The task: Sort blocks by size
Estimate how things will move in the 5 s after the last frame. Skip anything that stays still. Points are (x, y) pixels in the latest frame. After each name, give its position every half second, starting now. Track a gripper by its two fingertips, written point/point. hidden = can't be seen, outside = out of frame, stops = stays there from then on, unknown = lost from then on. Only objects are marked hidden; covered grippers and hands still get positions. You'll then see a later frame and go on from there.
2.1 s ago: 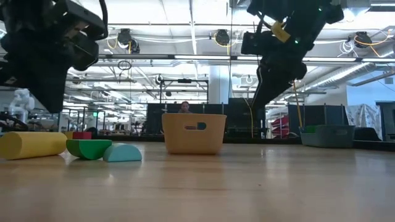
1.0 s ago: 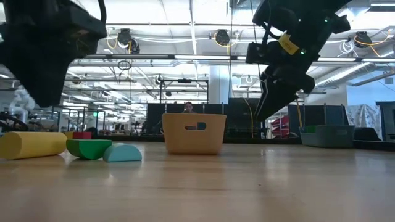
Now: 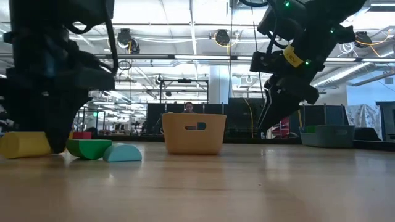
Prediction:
yellow cylinder block: (31, 145) (72, 128) (145, 107) hidden hidden hidden hidden hidden hidden hidden hidden
green cylinder block: hidden hidden hidden hidden hidden hidden hidden hidden (3, 141) (40, 120) (135, 95)
robot's left gripper: (43, 151)/(59, 152) (88, 129)/(98, 129) (179, 85)/(187, 81) (190, 108)/(200, 103) (188, 108)/(202, 101) (118, 97)/(131, 92) outside/(4, 106) outside outside (18, 132)/(29, 133) (139, 98)/(147, 95)
robot's right gripper: (261, 129)/(260, 126) (260, 128)/(259, 126) (259, 128)/(259, 126) (265, 130)/(264, 128) (265, 130)/(265, 128) (270, 137)/(270, 134) (265, 135)/(266, 132) (263, 135)/(264, 132) (268, 142)/(269, 139) stops

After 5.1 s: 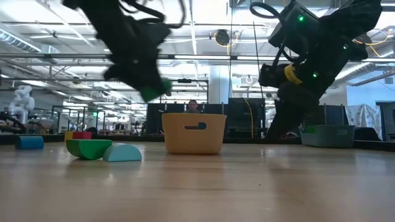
green cylinder block: (156, 90) (181, 112) (193, 124) hidden hidden hidden hidden hidden hidden hidden hidden
small yellow cube: (70, 137) (70, 137) (70, 137) (70, 137) (70, 137) (70, 137) (70, 137) (70, 137) (72, 137) (82, 134) (98, 128)
robot's left gripper: (157, 98)/(164, 95) (175, 119)/(182, 116) (175, 104)/(187, 100) (131, 82)/(143, 84) (96, 95)/(110, 101) (84, 105)/(102, 110) (71, 123)/(94, 129) (54, 134)/(78, 140) (66, 137)/(89, 140) (69, 138)/(79, 140) (90, 133)/(99, 134)
robot's right gripper: (266, 142)/(268, 141) (263, 139)/(266, 137) (254, 129)/(256, 128) (220, 84)/(224, 84) (221, 86)/(225, 86) (235, 108)/(238, 106) (244, 119)/(247, 116) stops

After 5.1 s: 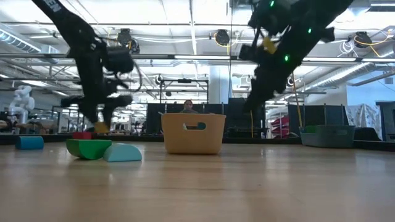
small yellow cube: (101, 127) (158, 83) (187, 49) (200, 31) (200, 31) (204, 33) (225, 46) (302, 78) (329, 104) (331, 113) hidden
robot's left gripper: (101, 129)/(110, 129) (168, 85)/(173, 79) (196, 52)/(199, 42) (205, 33)/(206, 21) (205, 33)/(206, 20) (205, 33)/(206, 21) (203, 44)/(207, 26) (200, 53)/(204, 36) (197, 61)/(203, 46) (179, 96)/(187, 88) (155, 115)/(165, 112)
robot's right gripper: (242, 113)/(243, 111) (242, 63)/(244, 62) (230, 42)/(232, 42) (210, 34)/(216, 30) (198, 31)/(204, 26) (199, 32)/(202, 29) (223, 50)/(227, 46) (299, 79)/(303, 77) (327, 106)/(332, 103) (329, 115)/(335, 112) (325, 122)/(335, 117)

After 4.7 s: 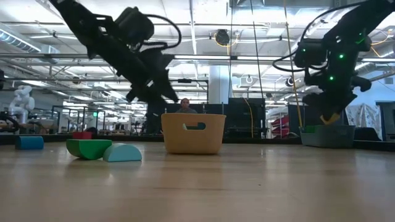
small yellow cube: (330, 117) hidden (336, 131) stops
small red cube: (82, 137) (82, 137) (82, 137) (82, 137) (83, 137) (84, 137) (91, 137) (104, 136) (126, 124) (157, 93) (178, 61)
robot's left gripper: (169, 107)/(178, 101) (144, 113)/(153, 112) (112, 120)/(123, 121) (84, 122)/(97, 125) (80, 129)/(94, 133) (86, 135)/(99, 138) (89, 142)/(97, 144) (108, 140)/(115, 140) (127, 131)/(134, 131) (165, 96)/(170, 90) (182, 63)/(186, 53)
robot's right gripper: (328, 120)/(334, 117) (325, 122)/(336, 117) (286, 94)/(295, 94) (276, 90)/(284, 91) (274, 87)/(281, 89) (274, 87)/(281, 89) (273, 87)/(281, 89) (263, 80)/(270, 82) (229, 69)/(232, 71) (217, 77)/(218, 76) (213, 55)/(215, 53)

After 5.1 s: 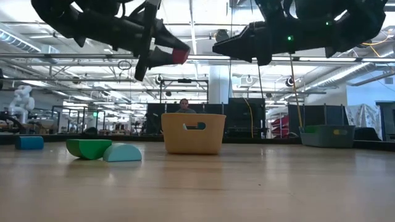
small red cube: (180, 55) (198, 40) (219, 36) (223, 43) (244, 64) (272, 89) hidden hidden hidden hidden hidden
robot's left gripper: (185, 59)/(188, 48) (203, 42)/(206, 30) (224, 38)/(227, 25) (223, 44)/(227, 26) (203, 66)/(209, 52) (195, 62)/(202, 49) (194, 65)/(201, 52) (191, 69)/(198, 57) (186, 65)/(193, 53) (115, 92)/(122, 87) (116, 112)/(103, 111)
robot's right gripper: (213, 50)/(215, 47) (209, 40)/(213, 39) (209, 39)/(213, 39) (210, 39)/(212, 40) (233, 73)/(237, 72) (294, 109)/(300, 107) (315, 125)/(321, 121) (315, 130)/(324, 125) (313, 123)/(323, 117) (291, 105)/(300, 103) (272, 78)/(277, 83)

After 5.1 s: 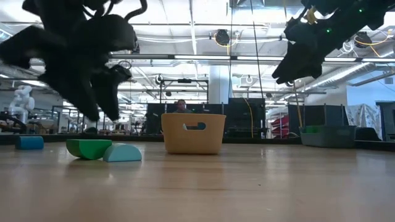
green half-cylinder block: (89, 149) (80, 151) (71, 154) (72, 150) (72, 150) (76, 153) (98, 151) (141, 112) (185, 67) (205, 44) (208, 37)
light blue half-cylinder block: (122, 153) (123, 153) (123, 154) (123, 154) (123, 154) (123, 154) (131, 153) (135, 152) stops
robot's left gripper: (116, 121)/(97, 121) (102, 154)/(72, 159) (90, 115)/(56, 114) (100, 115)/(51, 120) (92, 137)/(36, 146) (96, 155)/(41, 167) (118, 153)/(95, 156) (144, 123)/(129, 114) (207, 63)/(202, 46) (220, 48)/(216, 30) (222, 44)/(218, 24)
robot's right gripper: (272, 77)/(277, 82) (273, 77)/(277, 82) (273, 78)/(278, 83) (274, 77)/(278, 83) (274, 76)/(278, 82) (274, 76)/(278, 82) (269, 90)/(271, 95) (254, 48)/(244, 52) (245, 32)/(231, 27) (214, 43)/(202, 32) (206, 43)/(201, 38)

